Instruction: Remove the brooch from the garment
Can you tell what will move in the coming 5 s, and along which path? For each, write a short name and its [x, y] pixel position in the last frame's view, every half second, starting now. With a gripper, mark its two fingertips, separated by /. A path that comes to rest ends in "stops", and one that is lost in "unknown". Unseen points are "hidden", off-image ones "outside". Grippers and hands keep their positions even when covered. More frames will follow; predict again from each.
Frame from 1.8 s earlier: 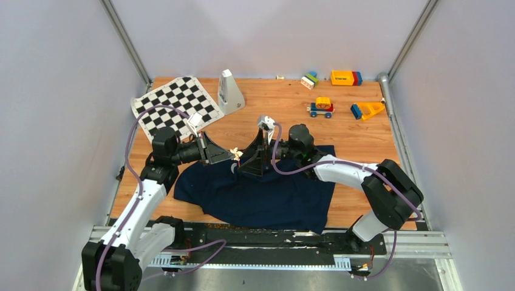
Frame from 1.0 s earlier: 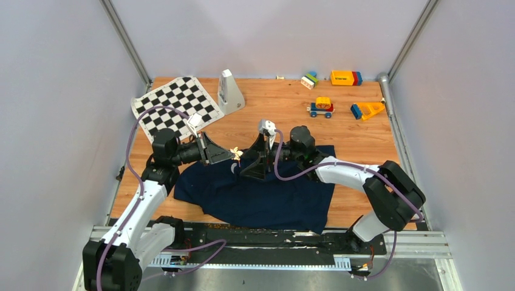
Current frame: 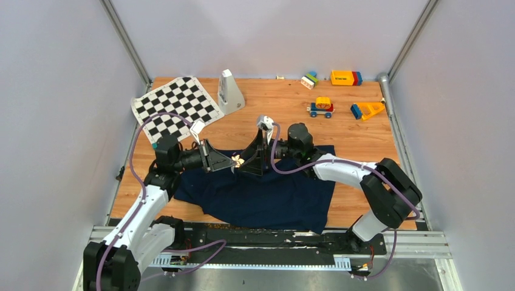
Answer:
small gold brooch: [238, 162] [239, 162] [241, 154] [238, 150] [237, 150] [237, 150] [237, 152] [236, 153] [236, 154] [239, 157] [249, 167]
robot's left gripper: [236, 162]/[236, 162] [237, 164]/[237, 164] [239, 156]/[239, 156] [237, 152]/[237, 152] [237, 152]/[237, 152] [237, 153]/[237, 153] [238, 155]/[238, 155] [236, 155]/[236, 155] [235, 156]/[235, 156] [237, 157]/[237, 157] [252, 172]/[252, 172]
robot's right gripper: [238, 168]/[240, 154] [239, 168]/[239, 158] [247, 159]/[245, 151] [242, 152]/[242, 148] [237, 154]/[237, 152] [237, 154]/[237, 153] [237, 154]/[237, 154] [236, 153]/[237, 153] [238, 151]/[240, 152] [245, 152]/[251, 150] [285, 145]/[299, 149]

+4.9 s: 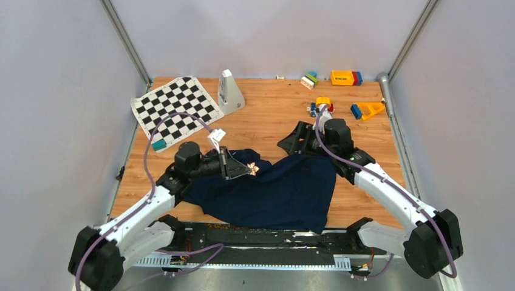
small gold brooch: [253, 169] [223, 156] [205, 145] [238, 159] [242, 182] [238, 184] [237, 185] [244, 178] [253, 178] [253, 182] [253, 186]
dark navy garment: [262, 190] [240, 178] [222, 169] [222, 168] [227, 178] stops
black square frame box: hidden hidden [274, 133] [274, 133] [274, 133] [274, 133] [273, 131] [269, 140] [267, 152] stops
robot's left gripper: [250, 169]/[250, 169] [236, 167]/[236, 167] [202, 142]/[202, 142] [238, 159]/[238, 159] [241, 182]/[241, 182] [235, 186]/[235, 186] [235, 186]/[235, 186] [240, 182]/[240, 182] [251, 182]/[252, 182] [246, 172]/[260, 182] [249, 163]/[259, 184]
robot's right gripper: [278, 144]/[291, 147] [296, 157]/[309, 160] [283, 145]/[293, 145] [278, 125]/[289, 125] [278, 127]/[285, 126] [279, 127]/[284, 126] [279, 127]/[280, 127] [277, 127]/[278, 127] [275, 156]/[276, 157] stops

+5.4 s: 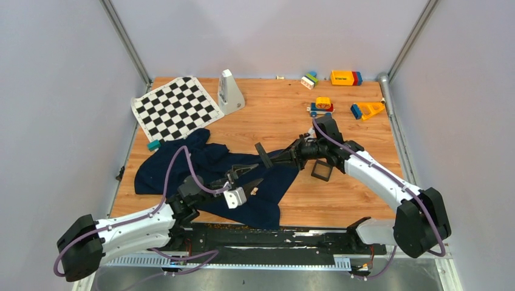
black square frame box: [263, 156] [262, 158] [262, 158] [259, 159] [259, 158] [264, 158] [269, 163] [270, 162] [276, 156] [281, 152] [281, 157]
robot's left gripper: [259, 166]/[263, 178] [264, 166]/[267, 174] [266, 167]/[266, 167] [260, 170]/[260, 170] [265, 164]/[265, 164] [263, 166]/[263, 166] [264, 168]/[264, 168] [264, 166]/[264, 166] [259, 165]/[262, 168] [244, 164]/[259, 169] [251, 158]/[267, 162]
robot's right gripper: [270, 160]/[270, 161] [269, 164]/[269, 165] [267, 165]/[268, 166] [279, 153]/[280, 161] [285, 150]/[292, 159] [277, 164]/[284, 160] [275, 163]/[280, 160] [277, 168]/[280, 165] [282, 165]/[283, 164] [290, 160]/[292, 159] [292, 165]/[294, 165]

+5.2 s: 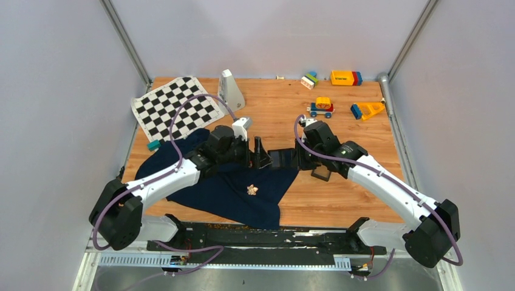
small gold brooch: [253, 190] [253, 190] [253, 190] hidden hidden hidden [245, 199] [245, 199] hidden hidden hidden
black square frame box: [281, 159] [284, 160] [286, 161] [294, 167] [298, 170] [297, 171] [297, 173] [299, 177] [302, 181] stops
robot's left gripper: [256, 156]/[272, 160] [259, 156]/[273, 159] [254, 160]/[270, 166] [249, 194]/[259, 202] [235, 202]/[247, 209] [240, 186]/[253, 195] [246, 190]/[256, 197] [243, 190]/[255, 197] [238, 194]/[249, 201] [241, 194]/[250, 200] [246, 194]/[251, 197]
robot's right gripper: [292, 165]/[294, 165] [294, 165]/[296, 165] [300, 166]/[302, 166] [310, 175]/[312, 175] [310, 175]/[313, 175] [310, 176]/[312, 176] [309, 177]/[312, 177] [311, 179]/[313, 179] [308, 180]/[316, 180] [304, 175]/[311, 174] [290, 178]/[293, 178]

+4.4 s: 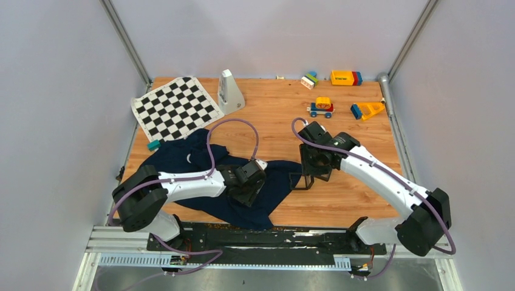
small gold brooch: hidden hidden [249, 195] [249, 195] [248, 195] [247, 195] [247, 193] [249, 186] [253, 183] [254, 188] [255, 187]
robot's left gripper: [240, 195]/[251, 201] [245, 194]/[250, 197] [249, 196]/[251, 197] [246, 194]/[246, 194] [244, 194]/[244, 194] [244, 193]/[244, 193] [239, 189]/[244, 190] [234, 179]/[241, 182] [240, 182]/[247, 185] [253, 184]/[254, 185] [254, 183]/[254, 183]
robot's right gripper: [305, 175]/[313, 174] [292, 177]/[296, 177] [272, 184]/[275, 184] [261, 195]/[263, 196] [255, 197]/[259, 198] [249, 195]/[252, 196] [250, 196]/[251, 197] [253, 186]/[253, 186] [256, 185]/[256, 185] [257, 189]/[257, 189] [257, 188]/[259, 189]

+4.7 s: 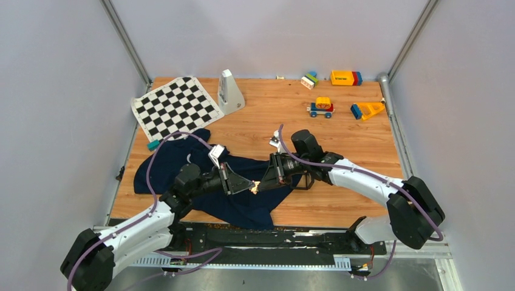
robot's right gripper: [258, 189]/[258, 189] [261, 188]/[265, 188] [261, 193]/[269, 186] [255, 194]/[265, 184] [255, 189]/[263, 180] [253, 185]/[261, 177] [260, 184]/[265, 178] [256, 187]/[258, 184] stops

